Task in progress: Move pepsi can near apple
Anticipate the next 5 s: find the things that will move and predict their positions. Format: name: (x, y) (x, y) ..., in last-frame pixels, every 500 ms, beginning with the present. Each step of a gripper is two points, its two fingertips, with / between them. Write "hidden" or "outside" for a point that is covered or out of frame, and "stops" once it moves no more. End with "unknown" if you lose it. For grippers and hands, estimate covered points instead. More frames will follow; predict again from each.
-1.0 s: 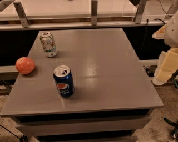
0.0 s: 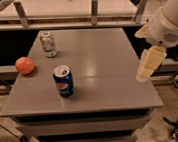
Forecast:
robot gripper with yellow fingers: (140, 79)/(135, 35) (122, 82)/(116, 41) (112, 86)/(107, 46) (102, 87)/(97, 46) (90, 85)/(85, 39) (83, 84)/(76, 36) (77, 89)/(70, 42) (71, 97)/(65, 51) (65, 105)/(60, 61) (60, 99)/(58, 64) (54, 94)/(56, 67)

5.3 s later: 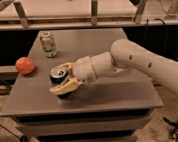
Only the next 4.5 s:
blue Pepsi can: (61, 82) (65, 71) (70, 60) (62, 60) (54, 59) (46, 58) (43, 57) (41, 56) (40, 57) (42, 59)
robot gripper with yellow fingers: (51, 90)/(55, 69) (55, 78)/(60, 58) (60, 67)/(65, 46) (52, 65)/(58, 46) (44, 64)/(50, 46) (36, 62)/(43, 45) (33, 60)/(40, 44) (31, 60)/(38, 44) (30, 60)/(37, 44) (32, 69)/(39, 41)

